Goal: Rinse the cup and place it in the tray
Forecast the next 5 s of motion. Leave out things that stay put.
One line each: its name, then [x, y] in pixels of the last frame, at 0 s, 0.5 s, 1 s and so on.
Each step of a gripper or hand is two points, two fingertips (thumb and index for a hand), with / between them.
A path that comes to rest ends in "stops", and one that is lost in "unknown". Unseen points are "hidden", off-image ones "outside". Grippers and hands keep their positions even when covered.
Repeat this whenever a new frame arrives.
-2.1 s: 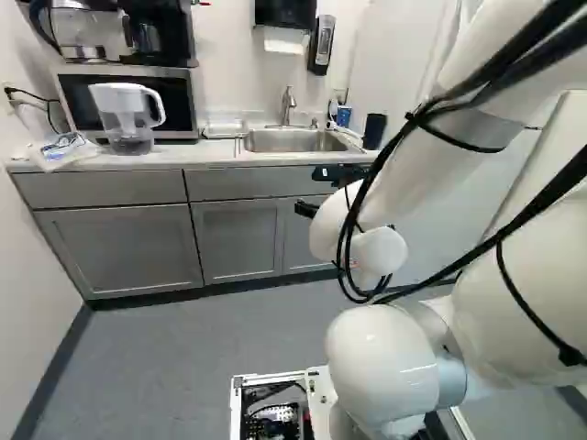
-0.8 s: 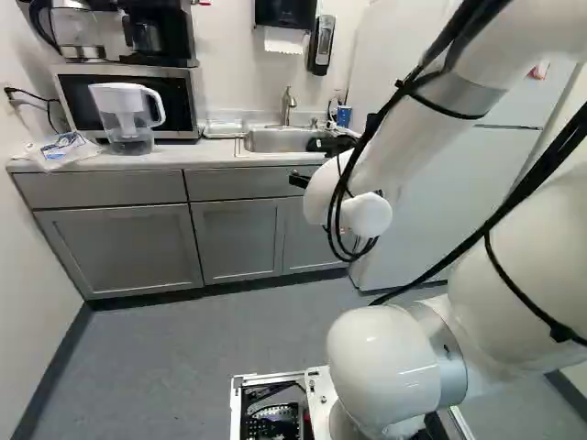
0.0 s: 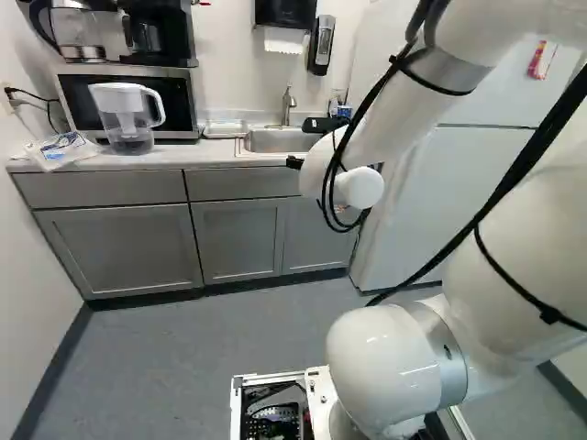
robot gripper: [290, 160]/[340, 168] [290, 153]/[339, 159] [289, 146]/[339, 151] [289, 138]/[339, 143] [289, 131]/[339, 135] [289, 123]/[339, 126] [289, 116]/[339, 118] [289, 109]/[339, 111] [289, 102]/[340, 104] [290, 95]/[341, 97] [291, 87]/[341, 89]

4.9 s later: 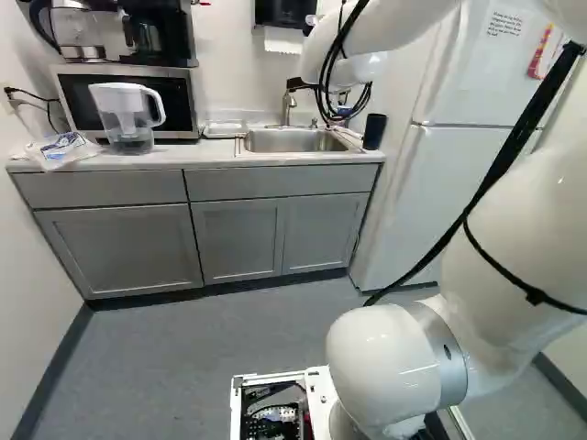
dark cup: [374, 131] [374, 131] [374, 131] [374, 131] [376, 132] [380, 135] [384, 137] [388, 139] [389, 141] [382, 142] [380, 143]
metal faucet handle: [287, 93] [287, 93] [287, 93] [287, 93] [287, 93] [287, 94] [287, 95] [286, 96] [283, 96] [274, 96] [269, 97]
robot gripper: [291, 89]/[341, 91] [291, 79]/[342, 81] [292, 70]/[343, 72] stops

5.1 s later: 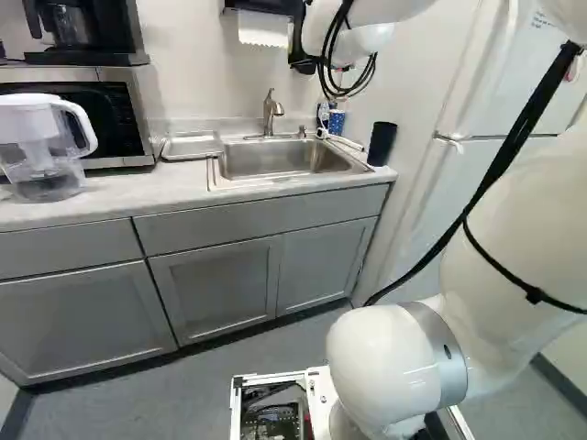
dark cup: [382, 144] [390, 147] [394, 148] stops
white game controller: hidden hidden hidden hidden hidden hidden hidden hidden [585, 211] [562, 213] [556, 211]
robot gripper: [293, 66]/[344, 68] [293, 66]/[344, 68] [293, 67]/[344, 69] [290, 68]/[341, 70] [287, 73]/[335, 75] [283, 79]/[327, 81] [280, 83]/[323, 85] [278, 87]/[318, 90] [276, 91]/[313, 94] stops
hand on the left: outside outside outside outside outside outside outside outside [585, 198]/[577, 216] [571, 194]/[527, 204] [563, 192]/[519, 202]

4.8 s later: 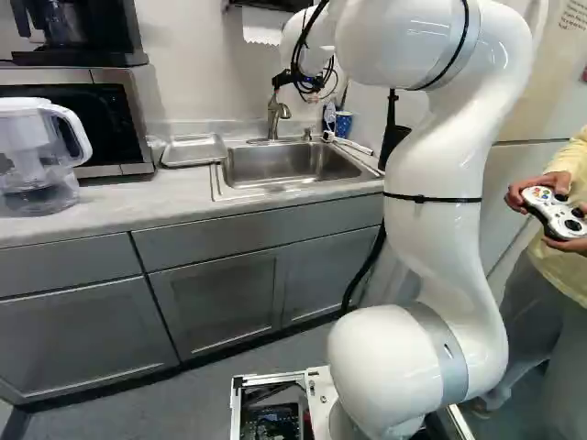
hand on the left: [561, 192]/[518, 203] [565, 192]/[521, 202] [564, 192]/[521, 202] [563, 193]/[520, 202] [562, 194]/[520, 203] [560, 196]/[519, 203] [557, 194]/[516, 203] [559, 195]/[516, 203] [560, 195]/[518, 204] [561, 195]/[520, 204] [576, 199]/[532, 208]
hand on the right: [581, 208]/[543, 238] [582, 207]/[544, 237] [582, 208]/[543, 237] [582, 209]/[542, 237] [581, 210]/[541, 237] [581, 210]/[540, 238] [580, 209]/[537, 238] [578, 208]/[537, 237] [578, 213]/[540, 240] [584, 214]/[542, 238] [585, 221]/[554, 246]

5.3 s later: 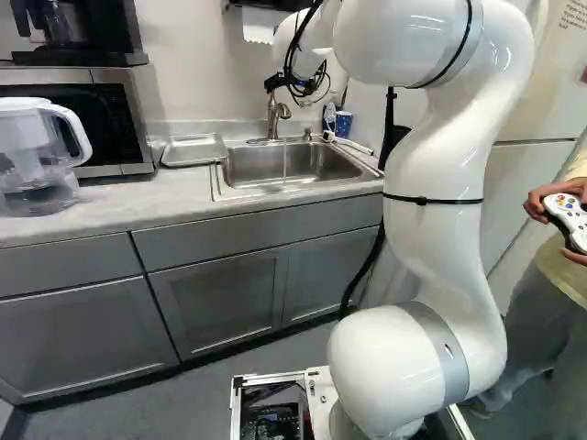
white game controller: [571, 220] [581, 226] [581, 230] [585, 254] hidden hidden hidden hidden hidden hidden hidden
robot gripper: [268, 93]/[301, 103] [270, 103]/[308, 107] [274, 115]/[316, 114] [284, 124]/[328, 121] [287, 126]/[331, 123] [293, 126]/[337, 124] [302, 125]/[347, 126] [313, 124]/[357, 130] [325, 122]/[367, 131] [337, 122]/[375, 134] [354, 125]/[386, 140]
hand on the left: [584, 201]/[539, 210] [585, 198]/[555, 220] [585, 202]/[557, 228] outside outside outside outside outside outside outside outside
hand on the right: [585, 225]/[561, 250] [585, 243]/[576, 264] [585, 251]/[577, 270] [585, 258]/[580, 274] [585, 260]/[580, 278] [585, 262]/[581, 280] outside outside outside outside outside

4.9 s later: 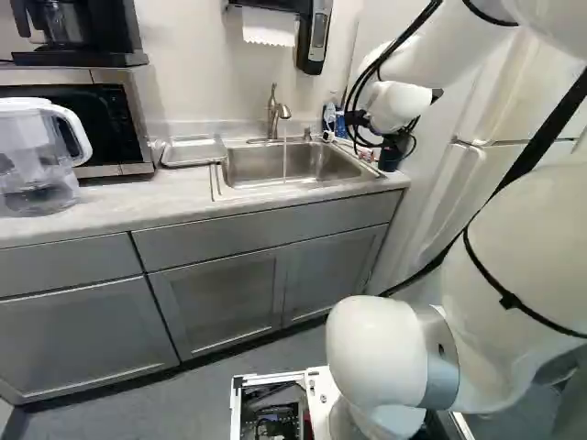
white game controller: hidden hidden hidden [578, 278] [578, 278] [578, 278] [580, 279] [581, 276] [579, 270] [578, 266] [576, 266]
robot gripper: [350, 125]/[384, 138] [367, 126]/[393, 144] [371, 127]/[395, 147] [375, 128]/[397, 149] [376, 128]/[399, 150] [375, 131]/[404, 148] [378, 136]/[404, 146] [380, 138]/[404, 144] [376, 137]/[400, 143] [373, 137]/[397, 142] [371, 137]/[395, 142]

